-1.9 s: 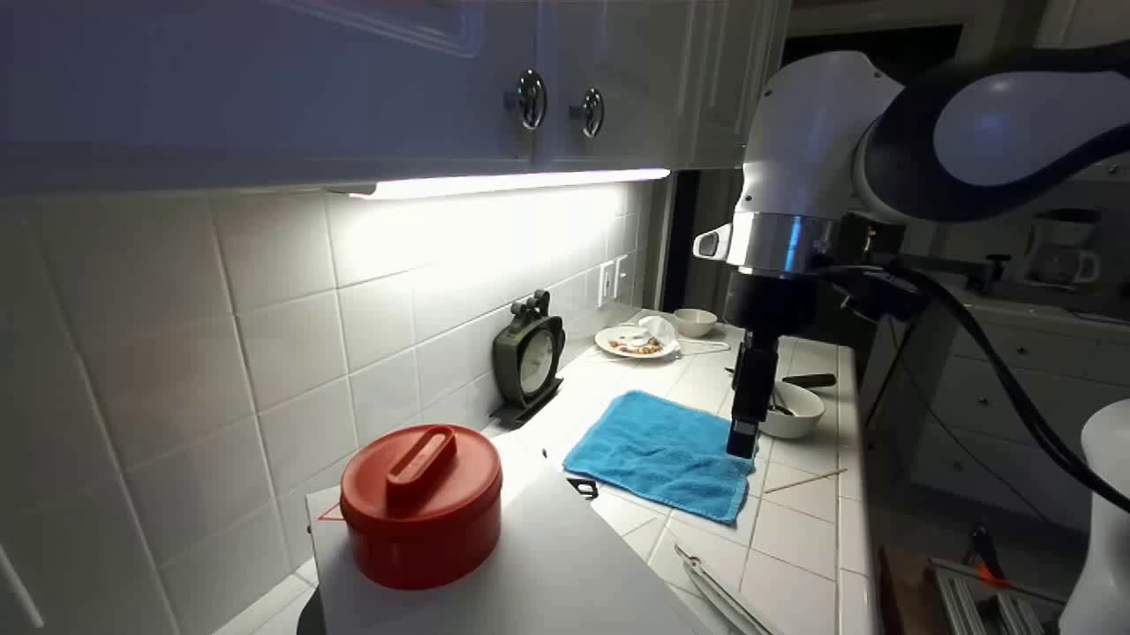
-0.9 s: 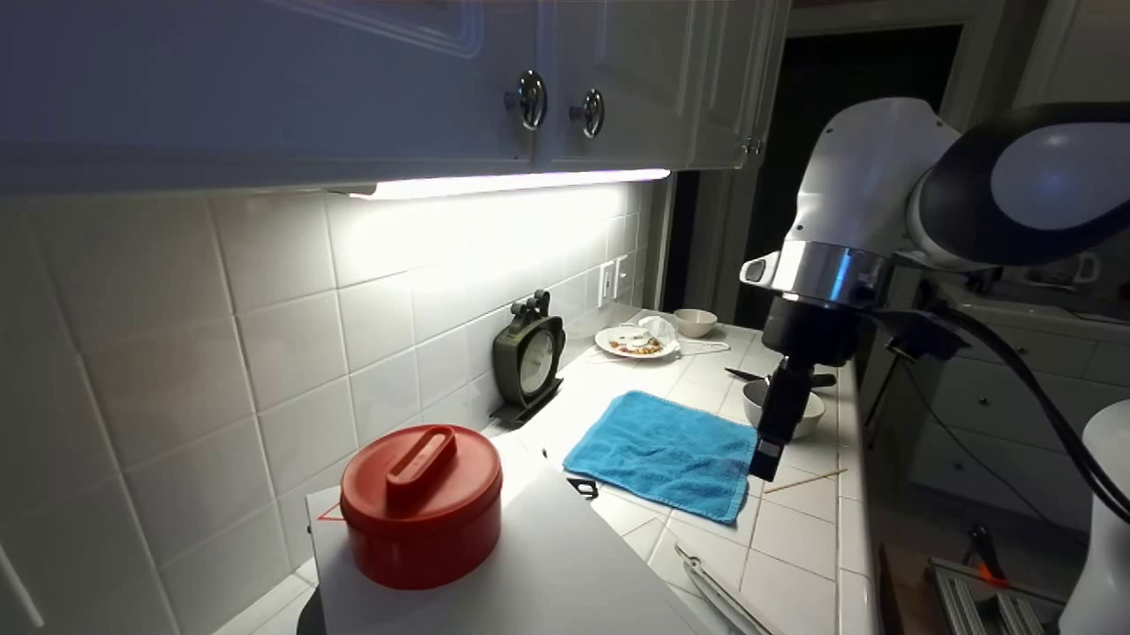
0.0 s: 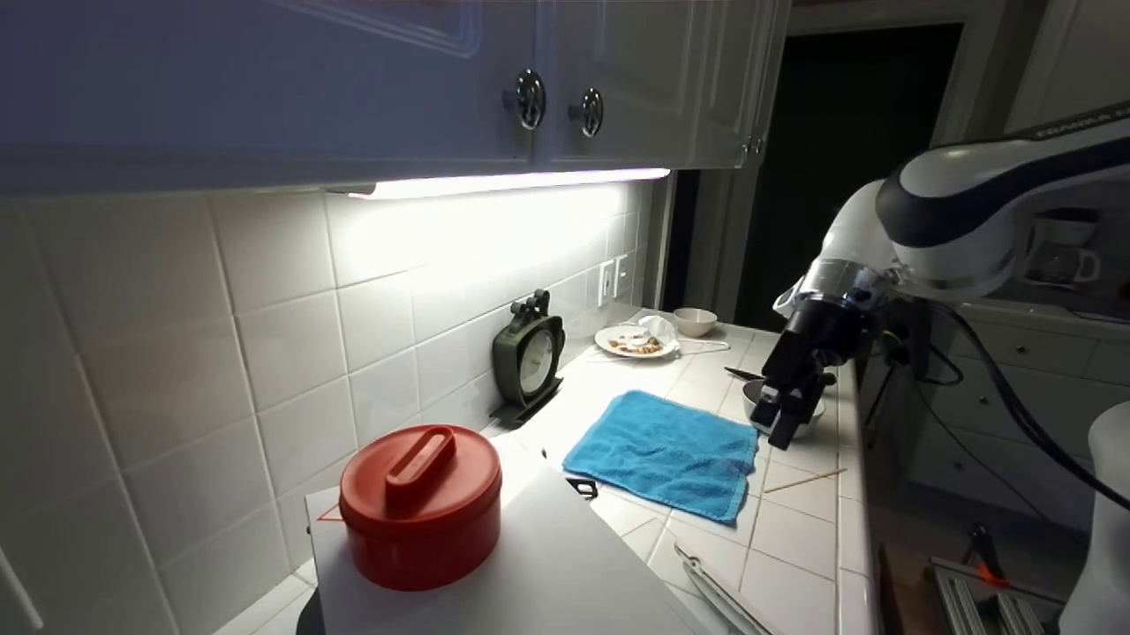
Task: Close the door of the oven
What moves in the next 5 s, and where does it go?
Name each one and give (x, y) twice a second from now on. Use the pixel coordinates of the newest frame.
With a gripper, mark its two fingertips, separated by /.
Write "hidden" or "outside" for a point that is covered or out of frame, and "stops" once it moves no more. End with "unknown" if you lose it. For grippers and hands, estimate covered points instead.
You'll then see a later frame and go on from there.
glass oven door with handle: (683, 594) (683, 594) (683, 594) (683, 594) (685, 594) (687, 593) (689, 593) (689, 589) (696, 579) (697, 571) (686, 589)
gripper: (777, 447)/(760, 426) (768, 518)/(748, 503) (751, 567)/(733, 561) (741, 581)/(727, 576) (730, 584)/(717, 575) (725, 588)/(713, 573) (725, 588)/(713, 573) (723, 580)/(711, 565) (722, 560)/(707, 542) (731, 543)/(716, 523) (759, 536)/(747, 518)

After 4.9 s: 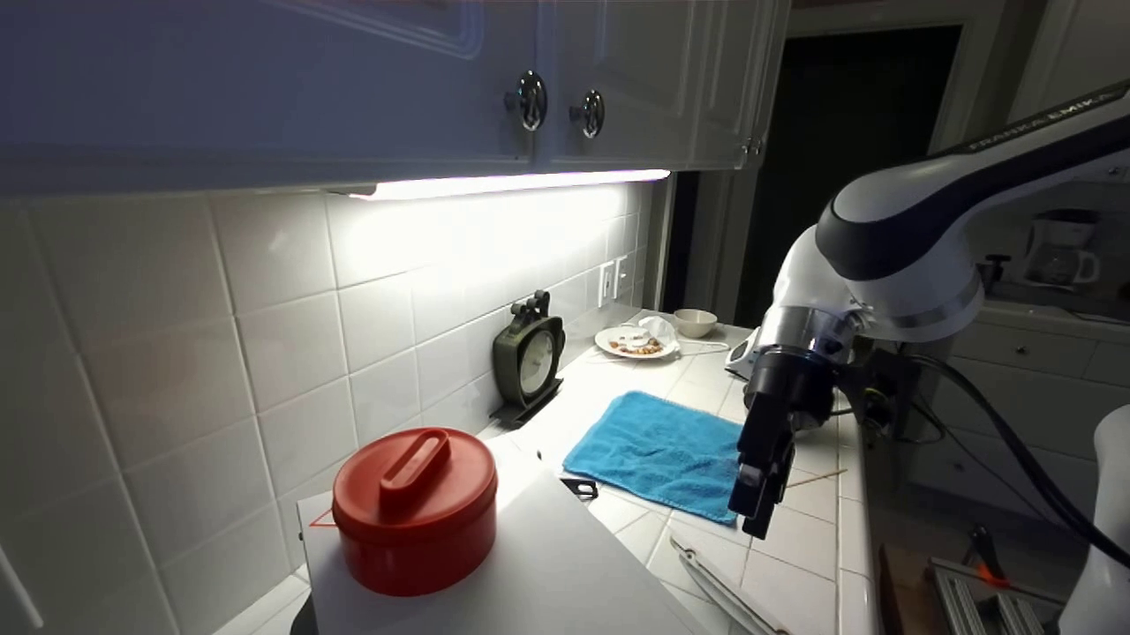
gripper: (754, 536)/(742, 517) (776, 527)/(767, 510) (774, 500)/(765, 486) (756, 503)/(743, 497) (721, 518)/(710, 511) (711, 529)/(702, 519) (711, 528)/(702, 518) (694, 515)/(685, 499) (675, 531)/(664, 514) (660, 544)/(648, 527) (643, 543)/(632, 525)

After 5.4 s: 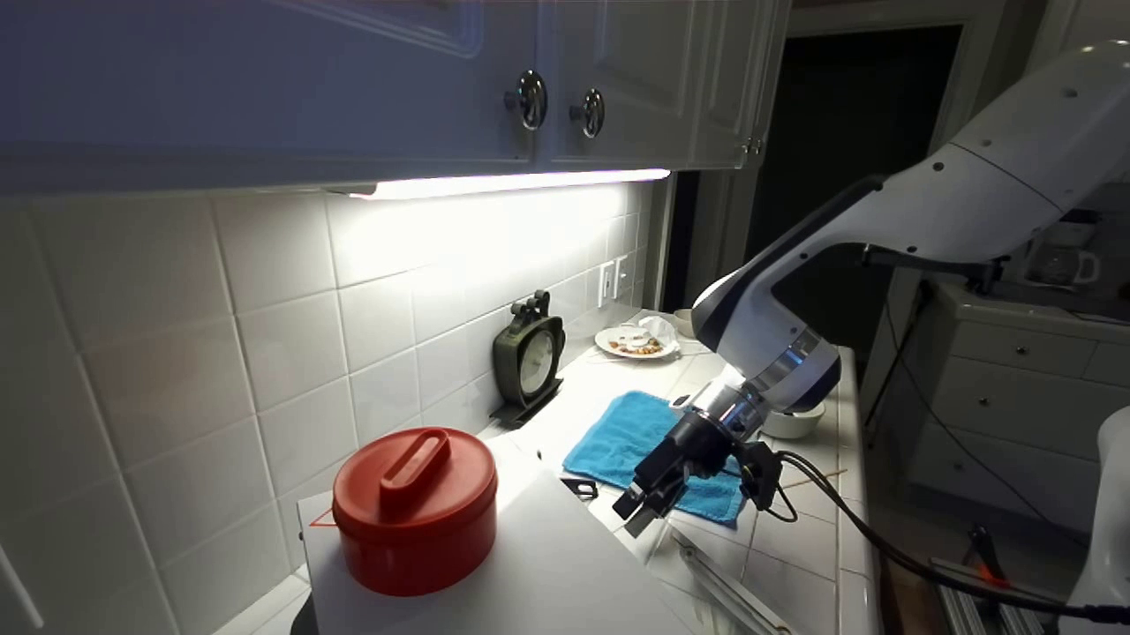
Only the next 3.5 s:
glass oven door with handle: (689, 587) (688, 581) (686, 576) (688, 566) (682, 558) (670, 552) (623, 557) (623, 557)
gripper: (633, 537)/(622, 519) (619, 532)/(610, 515) (614, 524)/(601, 509) (614, 509)/(595, 497) (623, 502)/(601, 495) (617, 477)/(596, 469) (604, 467)/(585, 456) (620, 478)/(607, 475)

